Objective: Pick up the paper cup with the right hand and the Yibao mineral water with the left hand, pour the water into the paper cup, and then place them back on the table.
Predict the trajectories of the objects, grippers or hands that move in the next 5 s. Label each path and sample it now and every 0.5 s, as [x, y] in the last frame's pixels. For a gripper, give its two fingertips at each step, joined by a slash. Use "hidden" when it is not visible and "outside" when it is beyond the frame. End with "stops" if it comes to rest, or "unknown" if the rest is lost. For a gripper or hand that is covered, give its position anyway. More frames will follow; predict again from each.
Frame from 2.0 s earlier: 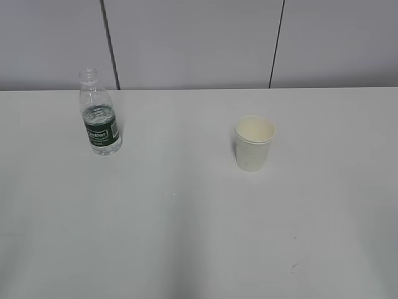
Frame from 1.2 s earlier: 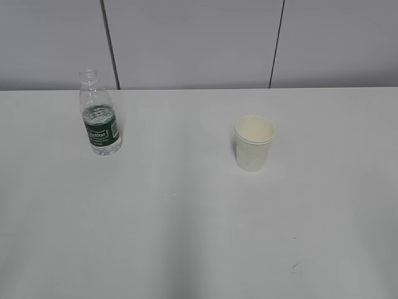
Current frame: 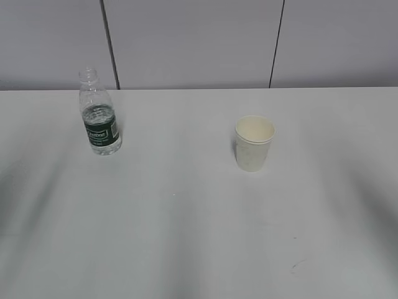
robot's left gripper: outside outside/[3, 107] [15, 131]/[47, 136] [29, 148]/[60, 155] [36, 152]/[66, 160] [39, 156]/[68, 165] [39, 156]/[68, 165] [39, 156]/[68, 165] [39, 156]/[68, 165] [39, 156]/[68, 165] [59, 145]/[86, 154]
robot's right gripper: outside [376, 124]/outside [318, 149]/[346, 139] [293, 171]/[316, 163] [289, 179]/[313, 171] [277, 165]/[308, 155] [264, 157]/[292, 148] [252, 153]/[278, 145] [241, 148]/[265, 140] stops

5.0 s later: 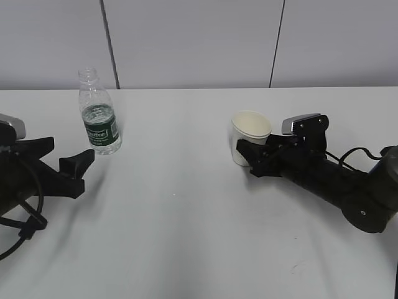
clear water bottle with green label: [99, 116] [99, 116] [99, 115] [97, 114] [101, 115] [119, 116] [134, 115] [131, 113] [130, 119] [124, 117] [120, 117]
white paper cup: [250, 138] [250, 138] [250, 138] [250, 138] [247, 141] [236, 149] [225, 158] [209, 165] [187, 171] [184, 173] [183, 173]
robot's left gripper: [59, 145]/[86, 154] [76, 127]/[101, 133] [91, 122]/[115, 128] [97, 118]/[116, 123] [104, 119]/[119, 124] [120, 115]/[133, 123] [137, 120]/[149, 132] [128, 111]/[138, 127] [122, 112]/[130, 131] [113, 109]/[117, 130] [111, 107]/[113, 128]
robot's right gripper: [243, 145]/[262, 140] [243, 145]/[262, 140] [243, 146]/[262, 140] [243, 145]/[262, 140] [240, 148]/[259, 141] [230, 157]/[247, 148] [222, 168]/[236, 156] [208, 174]/[221, 162] [184, 182]/[196, 167] stops

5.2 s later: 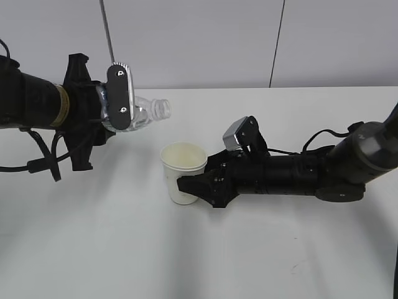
clear water bottle with green label: [119, 117] [116, 123] [114, 123] stops
robot's left gripper: [110, 107]/[111, 128] [109, 112]/[109, 132] [107, 112]/[104, 132] [107, 111]/[103, 131] [105, 111]/[102, 131] [105, 110]/[102, 131] [109, 111]/[105, 132] [107, 110]/[103, 130] [106, 110]/[102, 130] [106, 109]/[102, 129] [104, 108]/[100, 127]

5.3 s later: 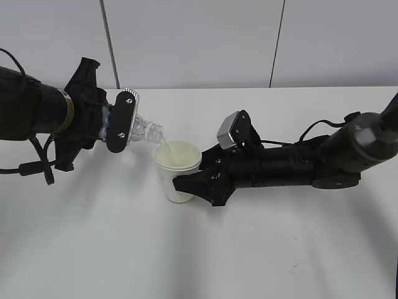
clear water bottle with green label: [113, 122] [113, 122] [113, 122] [112, 122] [113, 122] [119, 122] [116, 113] [113, 110] [110, 108] [102, 107] [93, 108]
white paper cup: [178, 171] [178, 172] [178, 172] [178, 172] [178, 172] [178, 172] [180, 166] [185, 155] [195, 149] [201, 147] [201, 146]
robot's left gripper: [104, 107]/[99, 127] [104, 107]/[99, 127] [104, 107]/[99, 127] [103, 107]/[98, 126] [107, 108]/[103, 127] [110, 108]/[109, 128] [106, 109]/[114, 128] [106, 113]/[120, 127] [105, 115]/[122, 125] [98, 116]/[115, 123] [83, 117]/[98, 124]
robot's right gripper: [179, 183]/[189, 165] [179, 183]/[189, 165] [179, 183]/[189, 165] [179, 183]/[189, 166] [179, 184]/[189, 166] [179, 184]/[189, 166] [180, 176]/[191, 160] [184, 163]/[197, 150] [192, 158]/[206, 147] [198, 155]/[212, 144] [198, 155]/[213, 144]

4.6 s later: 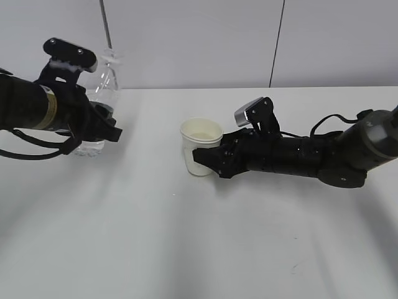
clear water bottle with green label: [99, 107] [92, 109] [104, 99] [112, 94] [115, 92] [118, 96] [120, 104] stops
white paper cup: [201, 146] [201, 146] [201, 146] [201, 146] [201, 146] [206, 138] [214, 124] [233, 118] [252, 120] stops
robot's left gripper: [93, 115]/[109, 122] [89, 117]/[104, 124] [102, 108]/[115, 115] [113, 89]/[124, 94] [120, 91]/[130, 96] [126, 108]/[136, 114] stops
robot's right gripper: [198, 155]/[212, 144] [198, 155]/[213, 144] [198, 155]/[213, 144] [199, 155]/[213, 144] [199, 155]/[213, 144] [200, 151]/[214, 141] [207, 134]/[224, 126] [228, 125]/[245, 119] [244, 126]/[262, 121] [248, 126]/[267, 121] [246, 127]/[269, 121]

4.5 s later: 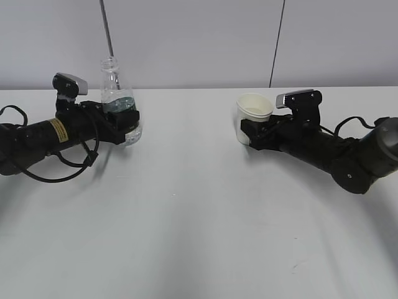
robot's left gripper: [127, 110]/[136, 115] [127, 110]/[136, 115] [126, 110]/[136, 116] [126, 110]/[136, 115] [126, 110]/[136, 115] [123, 112]/[139, 120] [119, 92]/[137, 100] [113, 69]/[132, 78] [88, 39]/[111, 44] [26, 19]/[57, 18] [2, 76]/[37, 74]
robot's right gripper: [248, 126]/[267, 121] [246, 127]/[269, 121] [245, 128]/[269, 122] [248, 137]/[273, 131] [260, 126]/[285, 119] [267, 113]/[293, 106] [268, 113]/[294, 106] [271, 97]/[298, 89] [283, 75]/[313, 67] [297, 39]/[330, 32] [298, 40]/[331, 35]

